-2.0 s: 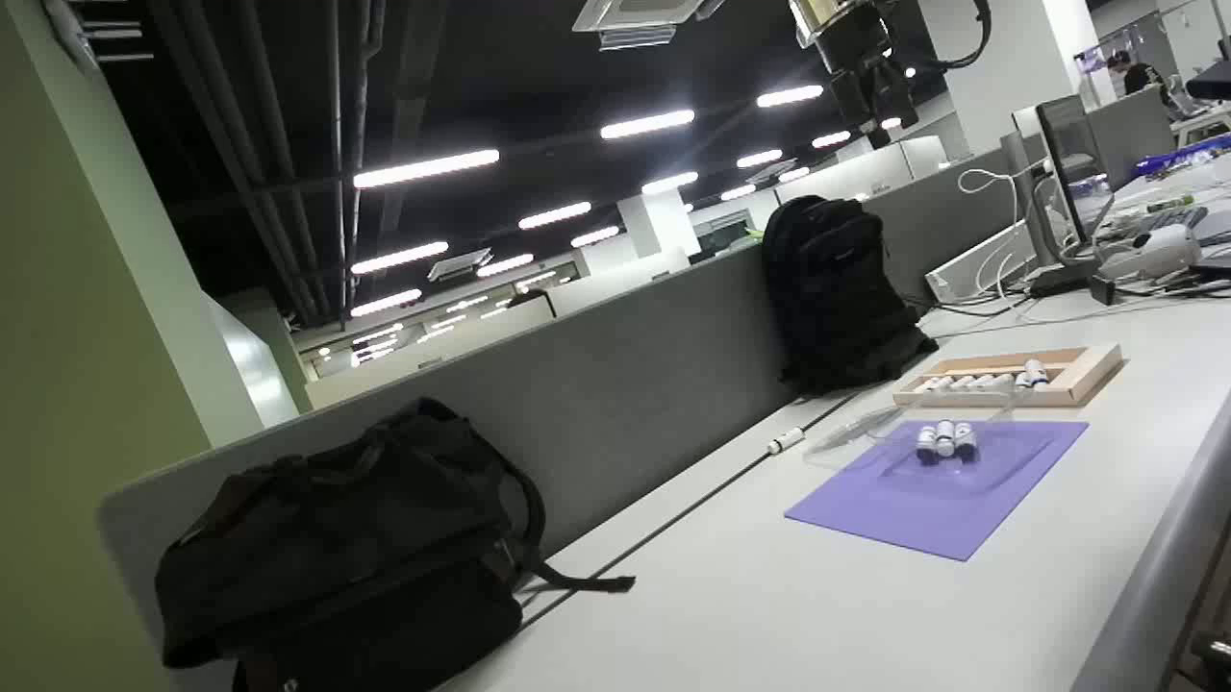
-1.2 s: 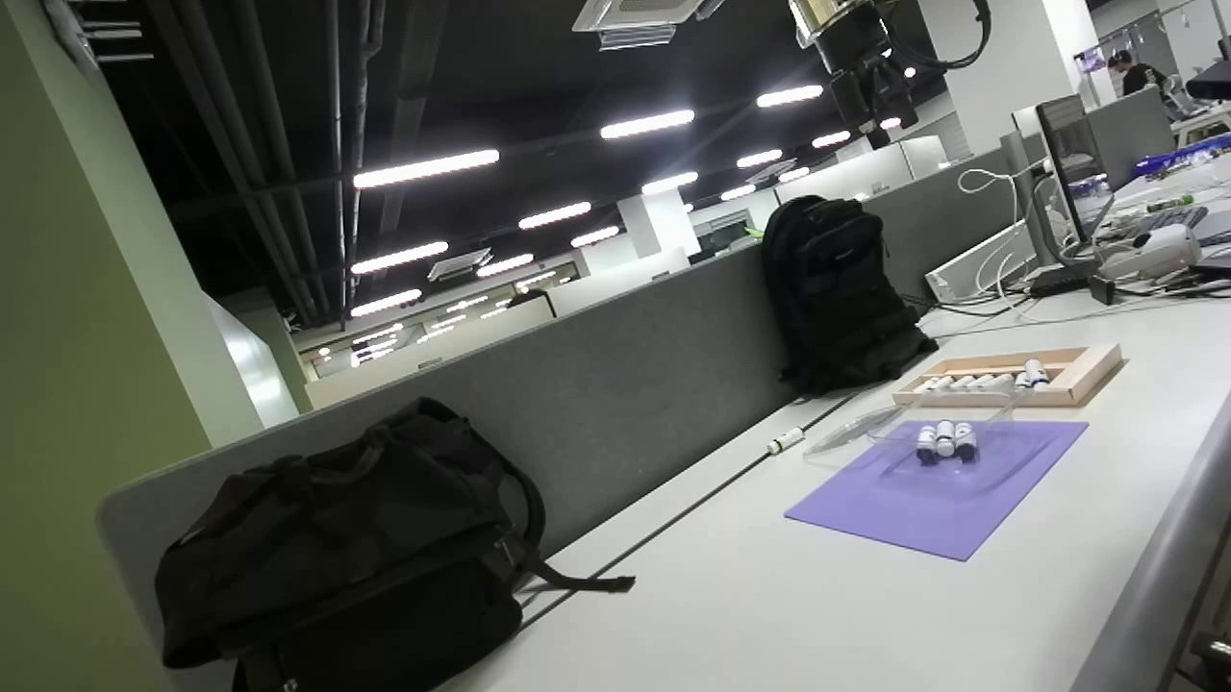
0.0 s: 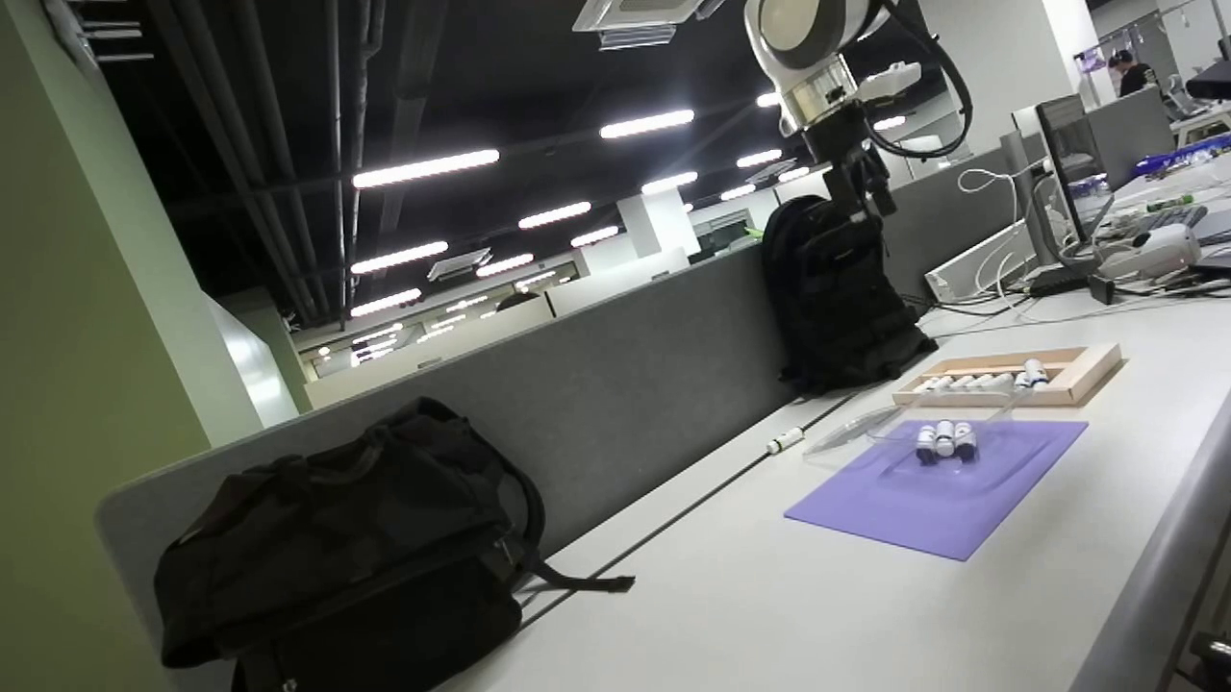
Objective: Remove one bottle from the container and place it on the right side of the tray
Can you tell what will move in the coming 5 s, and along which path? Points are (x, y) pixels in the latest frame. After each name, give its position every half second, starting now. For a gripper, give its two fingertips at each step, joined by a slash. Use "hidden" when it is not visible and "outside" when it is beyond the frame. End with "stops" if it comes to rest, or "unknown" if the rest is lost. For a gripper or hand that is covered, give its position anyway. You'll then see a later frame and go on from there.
gripper: (887, 217)/(872, 236) (897, 291)/(901, 309) (894, 289)/(898, 307) (893, 319)/(905, 337) (927, 379)/(947, 399) (934, 401)/(952, 423) (934, 402)/(953, 424) (926, 422)/(954, 444) (914, 436)/(955, 456) (922, 442)/(949, 455) (923, 444)/(925, 445)

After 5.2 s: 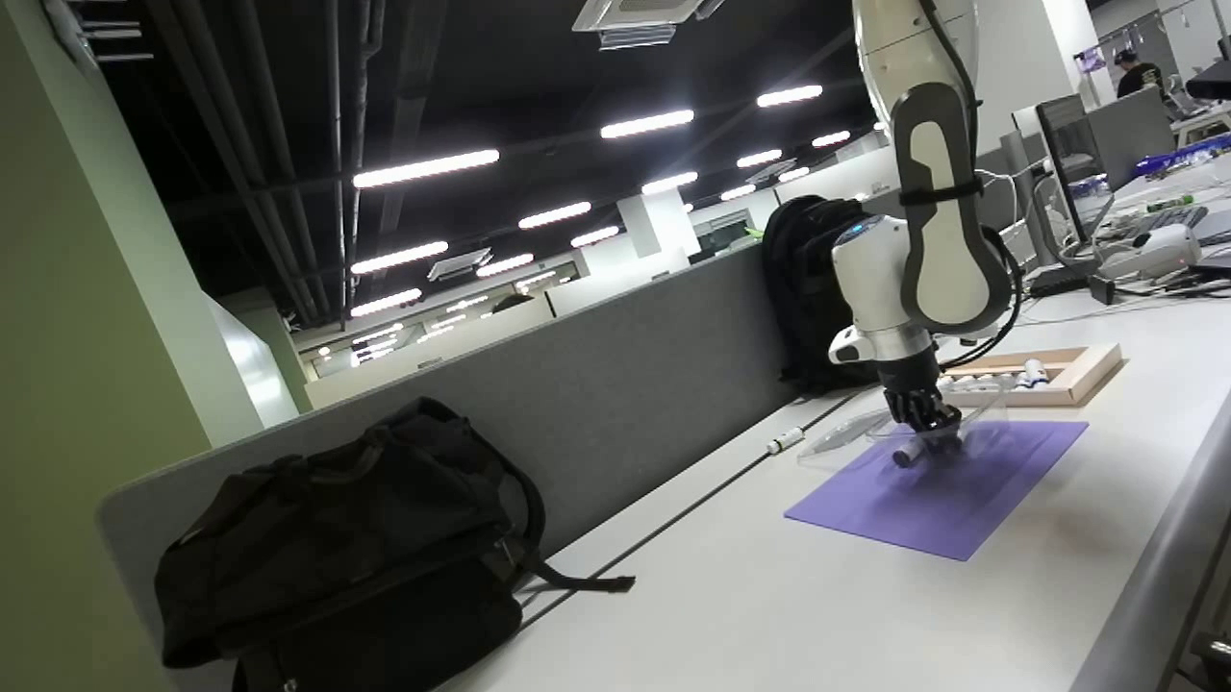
small white-capped bottle: (910, 452) (915, 452) (906, 452) (910, 456) (910, 456) (910, 456) (916, 459) (916, 459) (910, 427) (899, 382) (956, 322)
gripper: (935, 450)/(936, 450) (932, 450)/(945, 456) (912, 441)/(950, 460) (899, 439)/(946, 463) (910, 441)/(959, 465) (910, 443)/(958, 467) (925, 455)/(963, 471) (930, 453)/(944, 460) (913, 431)/(922, 439) (909, 379)/(917, 385) (979, 296)/(992, 299)

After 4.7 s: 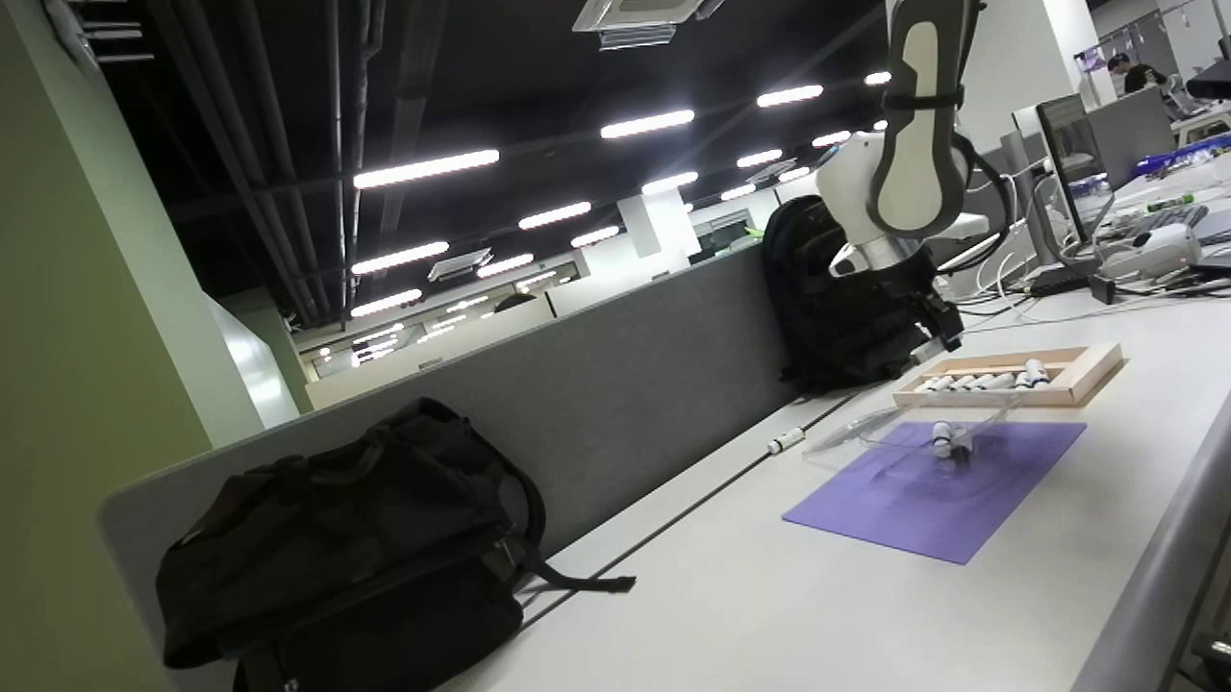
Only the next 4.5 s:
small white-capped bottle: (931, 348) (975, 302) (971, 308) (980, 315) (989, 323) (997, 331) (1005, 338) (1013, 346) (1016, 354) (1020, 362)
gripper: (942, 343)/(952, 349) (984, 292)/(997, 296) (979, 298)/(993, 301) (982, 313)/(997, 315) (1002, 322)/(1016, 321) (1002, 324)/(1017, 324) (1006, 332)/(1021, 333) (1017, 342)/(1033, 343) (1018, 350)/(1035, 352) (1021, 357)/(1037, 359)

